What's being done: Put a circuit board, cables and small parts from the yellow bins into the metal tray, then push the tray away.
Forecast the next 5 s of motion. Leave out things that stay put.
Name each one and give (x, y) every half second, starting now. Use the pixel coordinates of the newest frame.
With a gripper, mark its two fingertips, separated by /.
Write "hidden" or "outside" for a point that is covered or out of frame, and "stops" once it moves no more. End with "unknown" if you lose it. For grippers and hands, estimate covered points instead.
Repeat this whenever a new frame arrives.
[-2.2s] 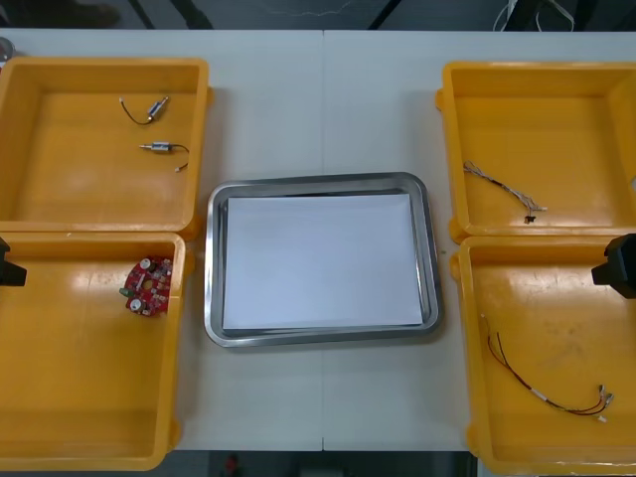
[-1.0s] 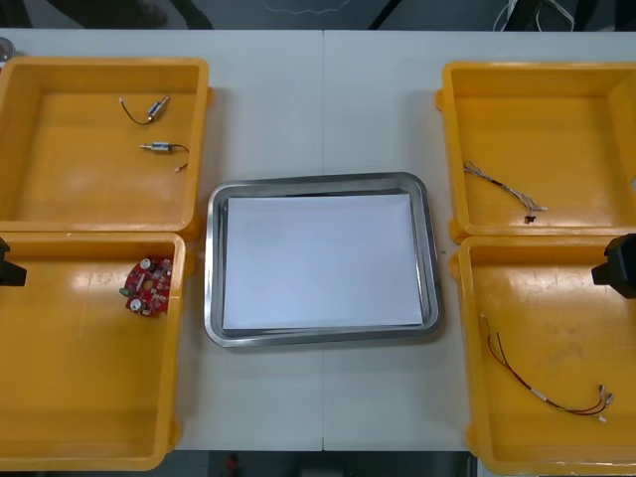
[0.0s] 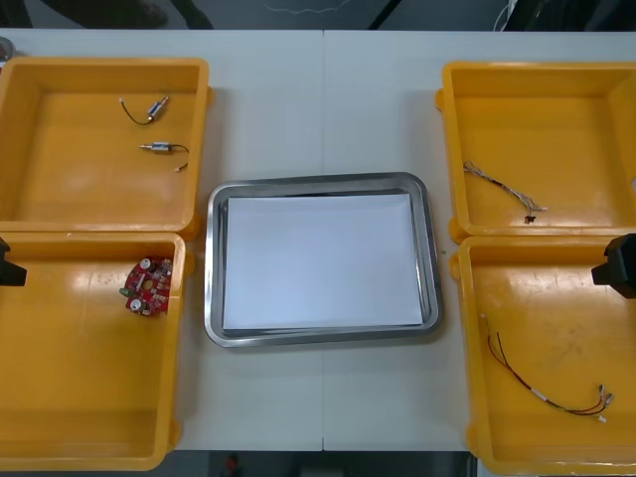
robot's left gripper: (20, 280)/outside (20, 280)/outside (20, 280)/outside (20, 290)/outside (79, 287)/(44, 287) (125, 300)/(94, 296) (148, 319)/(119, 314) (154, 314)/(125, 309) (151, 314)/(128, 310) (146, 311)/(134, 309) (139, 316)/(127, 314)
robot's right gripper: (595, 278)/(634, 277) (595, 278)/(634, 277) (595, 278)/(634, 277) (595, 278)/(634, 277) (596, 284)/(634, 283) (609, 328)/outside (594, 333)/(634, 329) (563, 368)/(600, 361) (548, 376)/(580, 363) (536, 394)/(565, 378) (535, 401)/(563, 385)

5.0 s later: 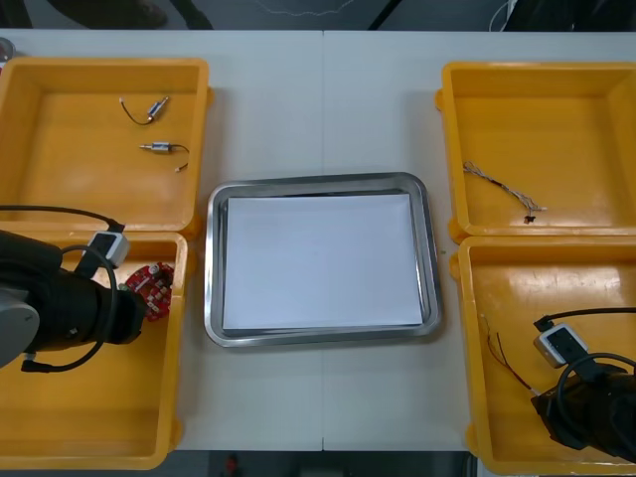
red round circuit board: (147, 291) (123, 301) (99, 306) (99, 306) (99, 306) (99, 306) (101, 304) (101, 304) (104, 304) (97, 303) (77, 295)
long red, black and yellow cable: (543, 384) (543, 384) (547, 382) (565, 369) (593, 342) (618, 316) (613, 287) (593, 276) stops
robot's left gripper: (139, 316)/(127, 314) (104, 293)/(103, 293) (104, 292)/(104, 292) (121, 295)/(88, 289) (119, 288)/(87, 285) (126, 297)/(96, 291) (132, 315)/(103, 308) (136, 315)/(107, 307) (131, 316)/(112, 311) (124, 314)/(116, 311) (88, 309)/(78, 307)
robot's right gripper: (535, 401)/(563, 385) (528, 403)/(555, 386) (541, 396)/(546, 392) (556, 390)/(557, 389) (599, 356)/(600, 356) (623, 328)/(624, 328) (609, 290)/(609, 290) (593, 283)/(594, 282) stops

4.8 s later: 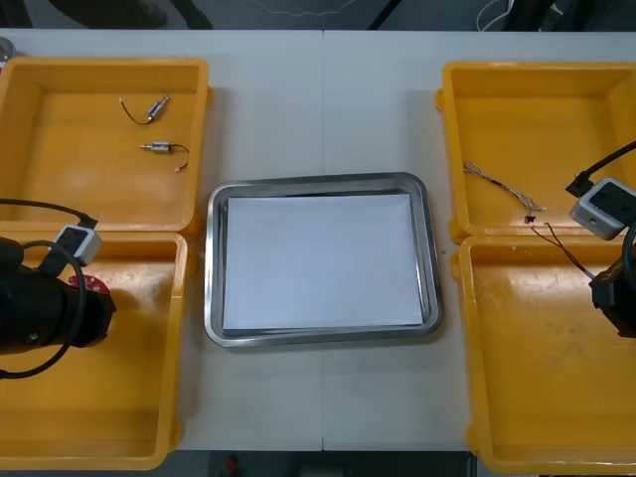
red round circuit board: (82, 303) (70, 283) hidden hidden hidden hidden hidden hidden (259, 296) stops
long red, black and yellow cable: (596, 278) (596, 278) (596, 279) (595, 280) (595, 280) (595, 280) (595, 280) (594, 281) (593, 281) (554, 271) (507, 264)
robot's left gripper: (104, 315)/(95, 313) (86, 303)/(76, 299) (151, 292)/(142, 286) (220, 281)/(210, 276) (274, 292)/(265, 288) (281, 307)/(273, 303) (292, 308)/(263, 294) (284, 284)/(253, 272) (230, 215)/(194, 213) (150, 168)/(117, 161) (131, 136)/(101, 134)
robot's right gripper: (595, 285)/(596, 284) (595, 285)/(596, 285) (595, 285)/(595, 285) (594, 286)/(594, 286) (593, 287)/(594, 286) (593, 287)/(594, 286) (593, 287)/(594, 286) (593, 287)/(593, 287) (592, 287)/(593, 287) (561, 277)/(561, 277) (508, 259)/(508, 258)

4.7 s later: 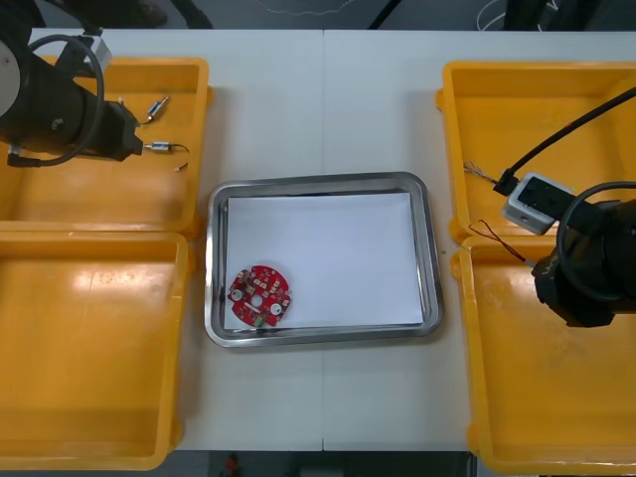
long red, black and yellow cable: (538, 266) (487, 262) (435, 259) (390, 258) (378, 264) hidden hidden hidden hidden (357, 278) (357, 278)
small silver motor with wire: (151, 110) (151, 110) (151, 110) (151, 110) (151, 110) (151, 110) hidden hidden hidden (133, 116) hidden
robot's left gripper: (138, 150)/(106, 147) (128, 125)/(99, 119) (138, 105)/(110, 100) (164, 113)/(138, 109) (165, 110)/(139, 106) (174, 109)/(148, 103) (175, 116)/(150, 111) (170, 119)/(162, 117) (153, 126)/(145, 125) (145, 118)/(137, 115) (159, 113)/(149, 111)
robot's right gripper: (537, 272)/(538, 271) (489, 251)/(489, 250) (431, 247)/(431, 246) (390, 259)/(390, 258) (374, 265)/(374, 264) (367, 286)/(367, 286) (370, 286)/(370, 284) (368, 302)/(371, 270) (391, 278)/(398, 244) (404, 230)/(422, 197) (453, 233)/(483, 209)

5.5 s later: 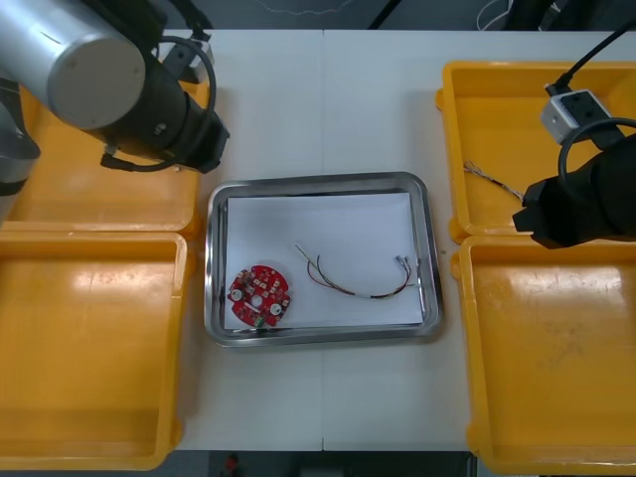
short grey cable bundle: (506, 190) (506, 190) (506, 190) (506, 190) (506, 190) (506, 190) (506, 190) (506, 190) (506, 188) (507, 186) (519, 178)
robot's left gripper: (207, 159)/(196, 157) (240, 203)/(229, 204) (245, 222)/(235, 222) (253, 225)/(231, 225) (261, 222)/(230, 221) (245, 204)/(211, 206) (197, 153)/(162, 156) (159, 143)/(129, 137) (154, 138)/(133, 120) (158, 139)/(141, 118) (162, 156)/(145, 137)
robot's right gripper: (518, 223)/(555, 213) (551, 213)/(590, 211) (559, 211)/(598, 211) (553, 200)/(588, 190) (524, 186)/(548, 166) (514, 187)/(536, 168) (502, 188)/(523, 171) (496, 199)/(517, 182) (495, 196)/(515, 179) (506, 188)/(506, 188) (522, 177)/(522, 177)

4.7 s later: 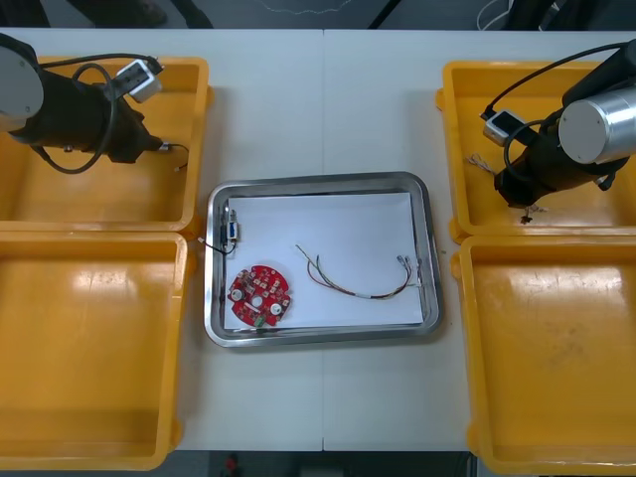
short grey cable bundle: (507, 186) (516, 177) (506, 173) (490, 175) (444, 191) (391, 199) (367, 207) (362, 217) (358, 225) stops
small silver motor with wire: (166, 150) (166, 150) (166, 150) (166, 150) (167, 145) (161, 149) (147, 136) (123, 119) (123, 114) (132, 120) (139, 120)
robot's left gripper: (162, 146)/(145, 123) (165, 157)/(148, 137) (172, 163)/(157, 142) (173, 162)/(157, 141) (171, 151)/(165, 145) (167, 157)/(162, 151) (143, 144)/(139, 136) (118, 133)/(109, 129) (111, 139)/(100, 134) (126, 146)/(114, 143) (128, 145)/(116, 142)
robot's right gripper: (506, 188)/(507, 188) (532, 168)/(533, 168) (531, 169)/(532, 169) (496, 174)/(496, 174) (451, 191)/(451, 190) (395, 193)/(396, 193) (377, 194)/(377, 194) (369, 207)/(369, 207) (362, 212)/(362, 212) (364, 232)/(364, 201) (389, 237)/(390, 204)

